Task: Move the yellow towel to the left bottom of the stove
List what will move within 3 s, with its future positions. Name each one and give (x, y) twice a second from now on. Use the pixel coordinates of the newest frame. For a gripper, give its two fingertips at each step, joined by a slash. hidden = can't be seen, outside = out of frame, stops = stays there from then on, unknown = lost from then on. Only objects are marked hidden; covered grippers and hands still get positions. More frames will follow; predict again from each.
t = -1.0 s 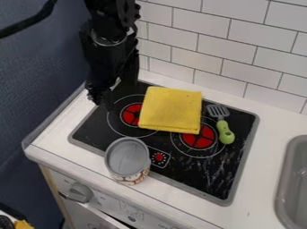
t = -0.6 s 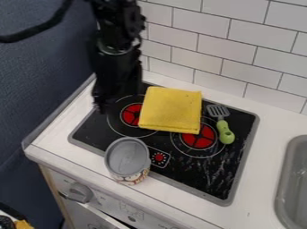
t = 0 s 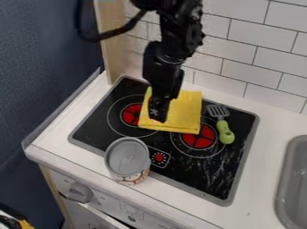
yellow towel: (171, 109) (171, 109) (168, 109) (159, 108) (133, 104) (105, 111) (83, 126)
black robot gripper: (157, 121)/(162, 117) (170, 117)/(172, 114) (166, 119)/(168, 116) (154, 120)/(157, 116) (127, 116)/(129, 113) (96, 123)/(99, 120) (72, 138)/(75, 134)

